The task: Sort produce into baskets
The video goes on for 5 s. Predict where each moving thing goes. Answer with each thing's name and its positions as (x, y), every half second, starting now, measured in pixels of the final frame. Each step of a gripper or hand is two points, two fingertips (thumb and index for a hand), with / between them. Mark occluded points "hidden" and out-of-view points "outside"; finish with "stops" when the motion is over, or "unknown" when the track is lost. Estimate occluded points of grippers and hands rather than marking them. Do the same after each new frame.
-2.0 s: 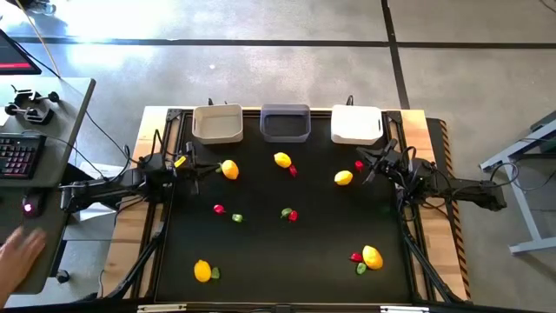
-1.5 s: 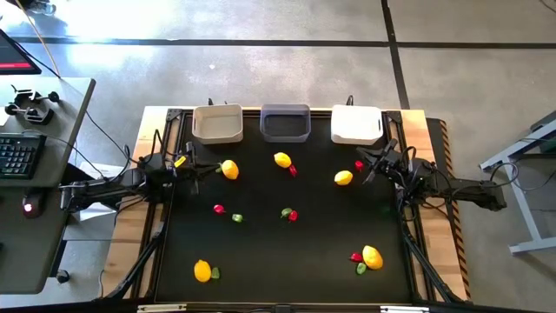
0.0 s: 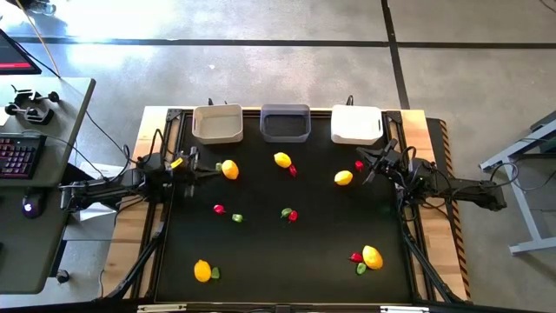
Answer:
small green pepper: (237, 218) (237, 218) (237, 218) (237, 218) (237, 218) (237, 218) (237, 218) (237, 218) hidden (271, 162) hidden
left gripper: (221, 171)/(221, 174) (214, 172)/(213, 174) (212, 175)/(211, 177) (227, 185)/(226, 187) (233, 188)/(232, 192) (237, 195)/(233, 203) (239, 205)/(233, 216) (240, 212)/(235, 221) (241, 212)/(238, 219) (261, 180)/(259, 186) (267, 141)/(267, 147)

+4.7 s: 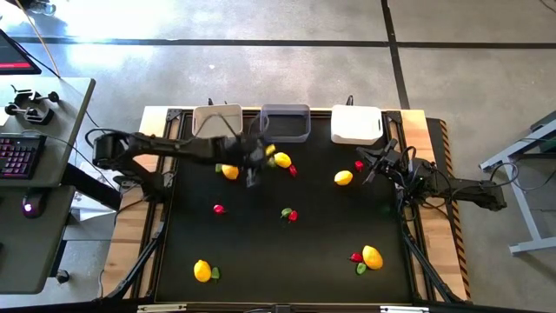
small green pepper: (271, 162) hidden hidden hidden (279, 124) hidden hidden (268, 136) hidden (268, 136) (268, 136)
left gripper: (273, 159)/(272, 165) (263, 129)/(264, 135) (267, 116)/(269, 122) (277, 117)/(279, 123) (279, 121)/(281, 128) (278, 117)/(282, 130) (282, 113)/(286, 126) (288, 117)/(290, 128) (275, 131)/(276, 134) (265, 145)/(265, 148) (261, 147)/(261, 150)
right gripper: (357, 148)/(356, 150) (357, 148)/(356, 150) (357, 148)/(356, 150) (357, 148)/(356, 150) (357, 148)/(356, 150) (357, 148)/(356, 150) (357, 148)/(356, 150) (357, 148)/(356, 150) (357, 148)/(356, 150) (356, 148)/(356, 151) (352, 154)/(348, 161)
hand on the left: outside outside outside (241, 297)/(243, 288) (240, 300)/(247, 288) (242, 301)/(248, 289) (251, 303)/(258, 296) (259, 310)/(265, 303) outside outside outside

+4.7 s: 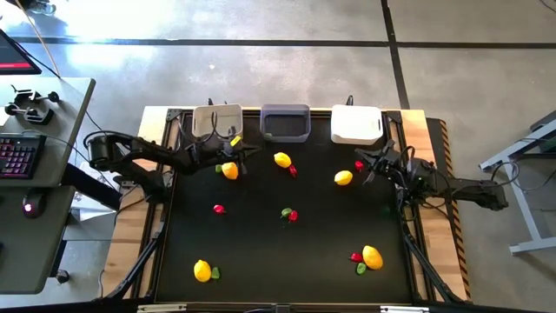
small yellow lemon: (343, 177) (343, 177) (343, 177) hidden hidden (331, 156) (338, 136) (343, 126) (343, 122) stops
right gripper: (355, 149)/(354, 151) (349, 157)/(344, 167) (341, 160)/(339, 177) (339, 166)/(341, 185) (341, 171)/(342, 184) (328, 150)/(330, 162) (338, 130)/(336, 142) (344, 120)/(340, 132) (346, 118)/(340, 133) (346, 116)/(339, 132) (340, 140)/(336, 156)

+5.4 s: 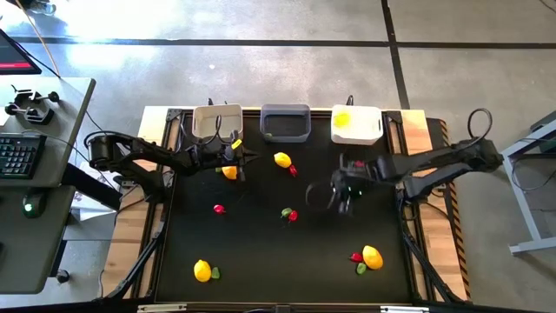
small red pepper: (356, 257) (356, 257) hidden hidden hidden hidden (300, 199) (294, 171) (291, 165) (289, 167) (287, 167)
left gripper: (261, 155)/(261, 157) (261, 171)/(261, 174) (261, 174)/(261, 177) (262, 174)/(261, 177) (262, 174)/(261, 177) (262, 174)/(261, 177) (262, 179)/(261, 181) (264, 163)/(264, 169) (269, 160)/(268, 171) (275, 162)/(274, 179) (289, 159)/(289, 177)
right gripper: (332, 171)/(333, 188) (339, 228)/(346, 242) (348, 248)/(355, 262) (350, 250)/(356, 261) (352, 252)/(357, 261) (345, 246)/(350, 253) (307, 205)/(309, 212) (293, 168)/(293, 175) (290, 162)/(290, 169) stops

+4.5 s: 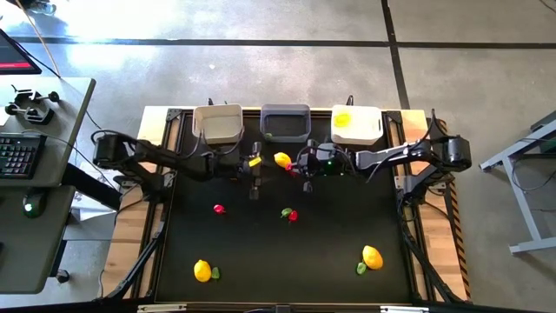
small red pepper: (289, 167) (287, 167) (287, 167) (287, 167) (287, 167) (275, 151) (239, 123) hidden hidden hidden (228, 124)
left gripper: (275, 162)/(274, 179) (289, 159)/(289, 177) (289, 163)/(289, 172) (288, 164)/(288, 171) (288, 164)/(288, 171) (275, 148)/(276, 155) (239, 119)/(242, 125) (228, 121)/(231, 127) (233, 129)/(236, 136) (239, 136)/(242, 146) (243, 148)/(245, 158)

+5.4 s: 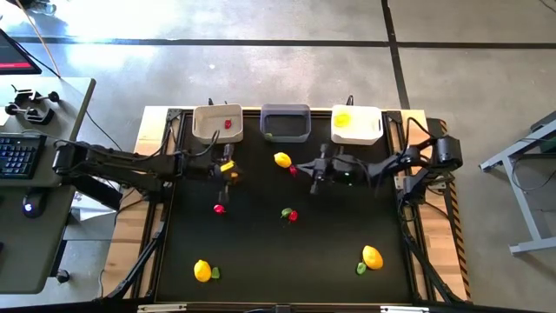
large yellow lemon: (202, 271) (202, 271) (202, 271) (202, 271) hidden (204, 271) (207, 271) (217, 258) (237, 229) (254, 200) (271, 171)
left gripper: (243, 171)/(242, 180) (231, 190)/(228, 197) (217, 217)/(212, 226) (221, 248)/(213, 263) (215, 262)/(202, 282) (212, 263)/(202, 281) (214, 264)/(205, 279) (224, 251)/(215, 266) (242, 223)/(235, 237) (257, 194)/(252, 208) (271, 164)/(268, 178)
right gripper: (296, 165)/(296, 168) (301, 165)/(301, 167) (301, 179)/(301, 182) (304, 194)/(303, 200) (308, 203)/(307, 212) (308, 203)/(307, 213) (308, 203)/(307, 213) (308, 203)/(307, 213) (305, 200)/(306, 210) (297, 190)/(302, 202) (289, 180)/(298, 193)

